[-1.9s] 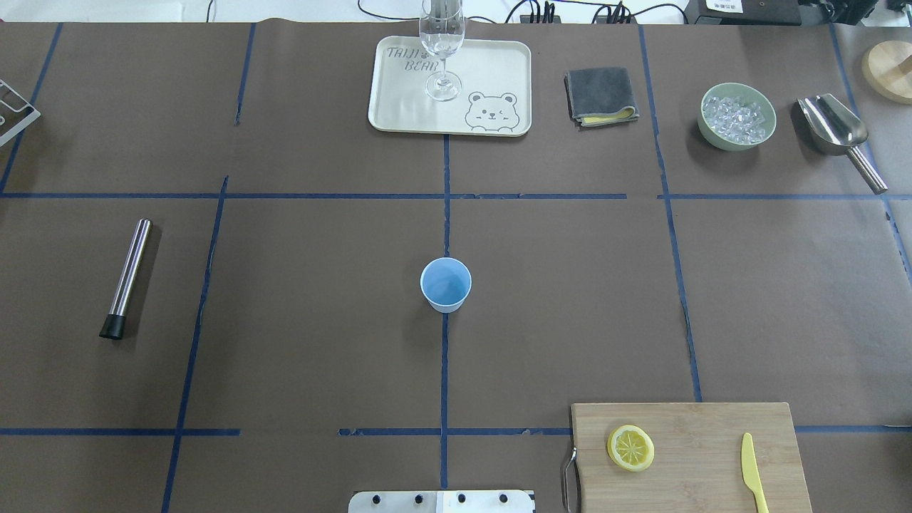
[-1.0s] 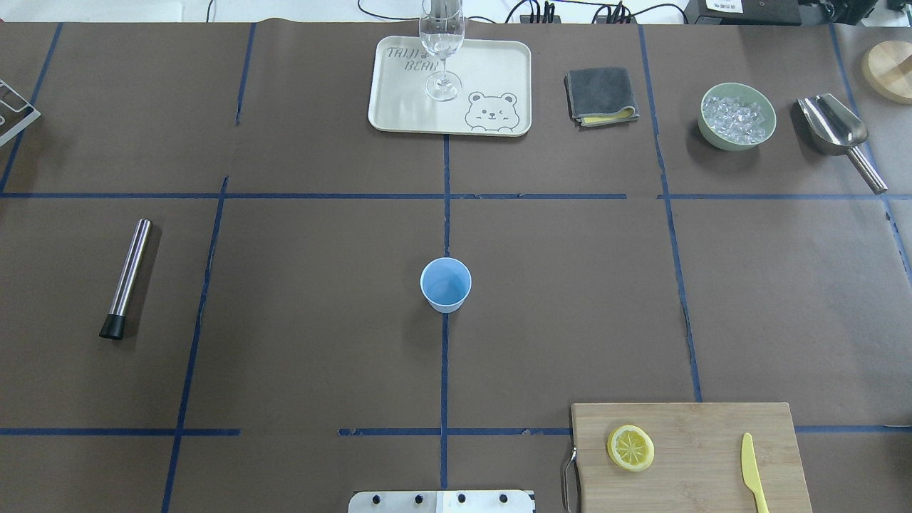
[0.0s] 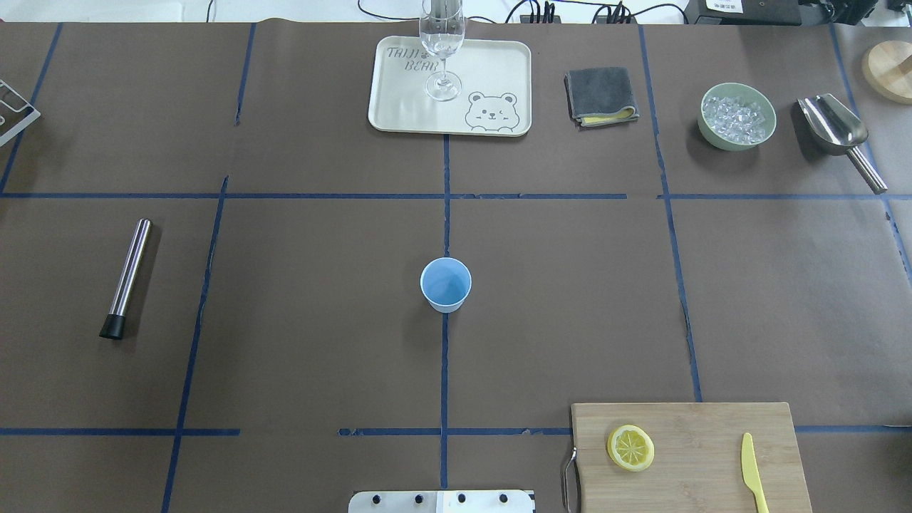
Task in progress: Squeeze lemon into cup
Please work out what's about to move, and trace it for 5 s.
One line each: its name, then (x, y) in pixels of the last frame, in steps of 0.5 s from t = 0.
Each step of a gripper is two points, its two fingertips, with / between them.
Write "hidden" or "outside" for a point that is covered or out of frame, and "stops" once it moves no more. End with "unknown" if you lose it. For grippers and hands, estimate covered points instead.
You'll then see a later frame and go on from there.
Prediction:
robot's right gripper: outside (881, 224)/outside (767, 269)/(818, 258) (698, 321)/(755, 317) (655, 394)/(716, 391) (611, 421)/(669, 418) (603, 434)/(660, 430) (605, 443)/(662, 437) (600, 451)/(656, 445) stops

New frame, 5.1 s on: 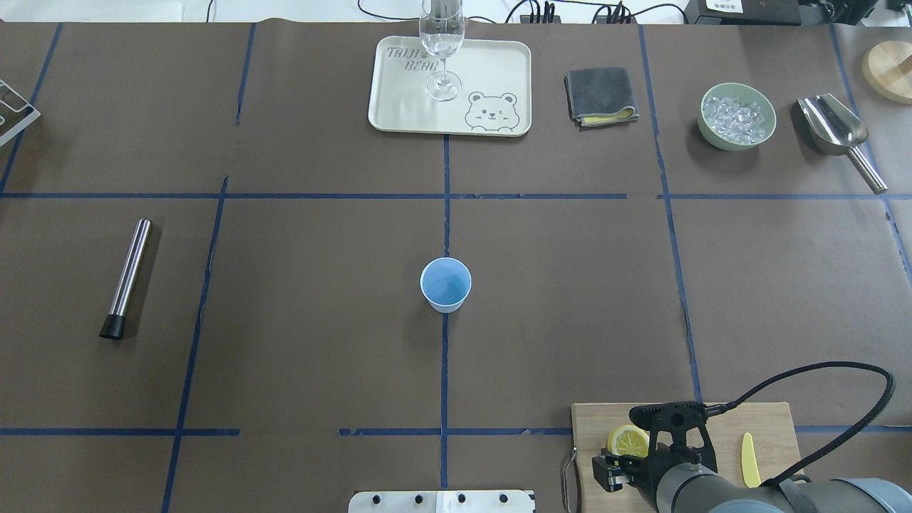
lemon slice: (631, 447) (630, 444) (627, 438) (624, 432) (609, 418) (592, 403) (553, 370) hidden hidden hidden hidden
robot's right gripper: (604, 455)/(653, 450) (608, 452)/(648, 447) (607, 449)/(645, 445) (611, 439)/(637, 436) (609, 425)/(635, 423) (575, 417)/(603, 415) (520, 370)/(550, 371) (464, 300)/(491, 301) (423, 257)/(449, 259) (431, 272)/(457, 274) (427, 290)/(454, 292)

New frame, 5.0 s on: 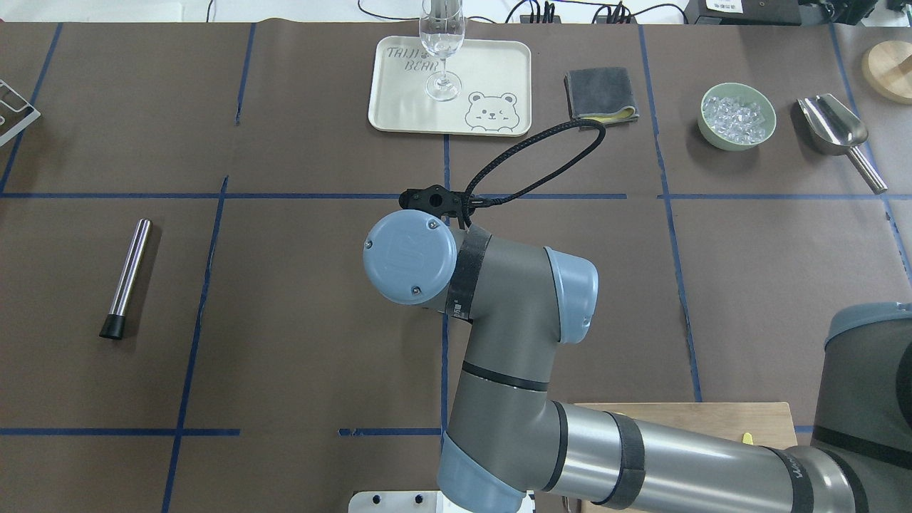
robot's left gripper: outside outside outside outside outside outside outside (37, 199)/(77, 202) (105, 224)/(141, 229) (126, 236)/(158, 242) (127, 238)/(156, 244)
robot's right gripper: (427, 289)/(454, 291) (419, 291)/(461, 293) (413, 287)/(472, 290) (488, 236)/(547, 228) (644, 161)/(700, 144) (793, 172)/(849, 157) (911, 184)/outside outside stops

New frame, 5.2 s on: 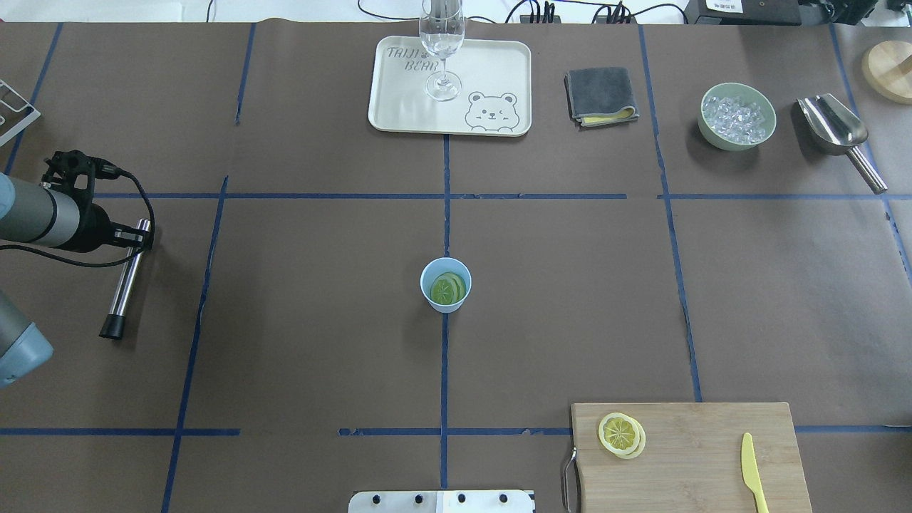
steel muddler with black tip: (127, 279) (123, 279) (160, 241) (225, 178) (277, 136) (360, 162) (432, 202) (453, 230) (455, 238) (456, 246) (460, 245)
robot's left gripper: (131, 239)/(153, 243) (135, 241)/(150, 243) (160, 213)/(174, 217) (253, 125)/(267, 133) (297, 82)/(310, 91) (399, 122)/(412, 134) (437, 162)/(450, 176) (458, 189)/(472, 202) (459, 196)/(472, 209) (462, 219)/(475, 231) (467, 206)/(481, 219)

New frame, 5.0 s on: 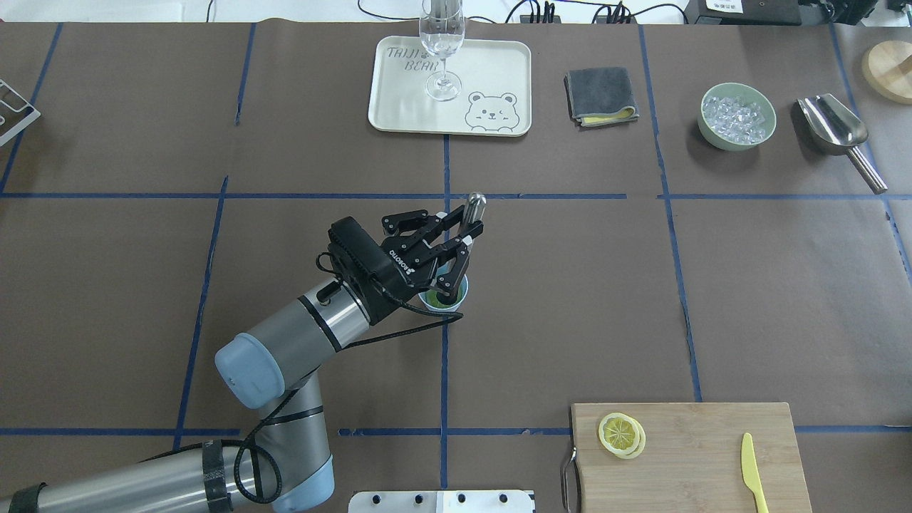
steel muddler with black tip: (460, 249) (442, 218) (423, 202) (355, 206) (236, 220) (139, 250) (133, 259) (128, 268) (133, 269) stops
robot's left gripper: (468, 211)/(481, 223) (452, 159)/(466, 172) (425, 159)/(438, 169) (341, 162)/(354, 169) (219, 174)/(233, 179) (146, 209)/(162, 213) (128, 225)/(145, 227) (130, 228)/(147, 229) (137, 228)/(155, 230) (127, 226)/(168, 229) (114, 203)/(169, 213)

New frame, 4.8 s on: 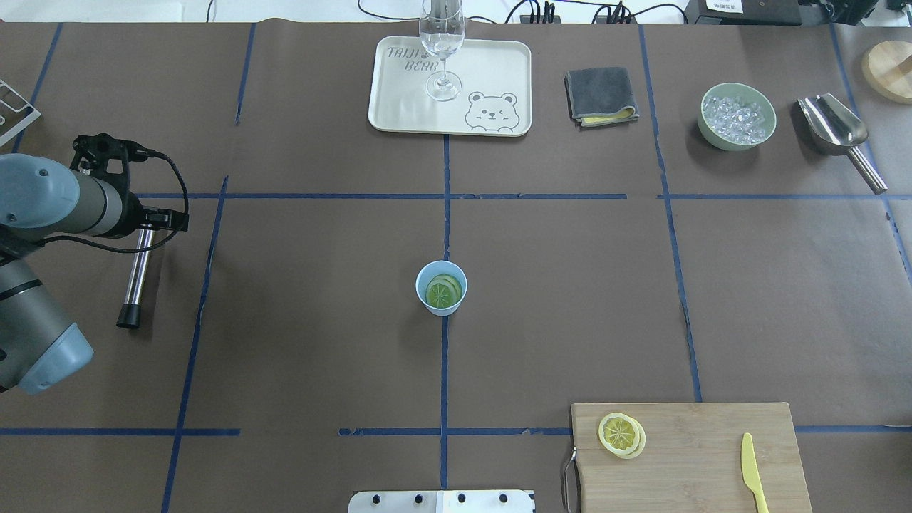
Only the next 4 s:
robot's left gripper: (123, 217)/(178, 224) (23, 156)/(81, 175) outside outside outside outside stops

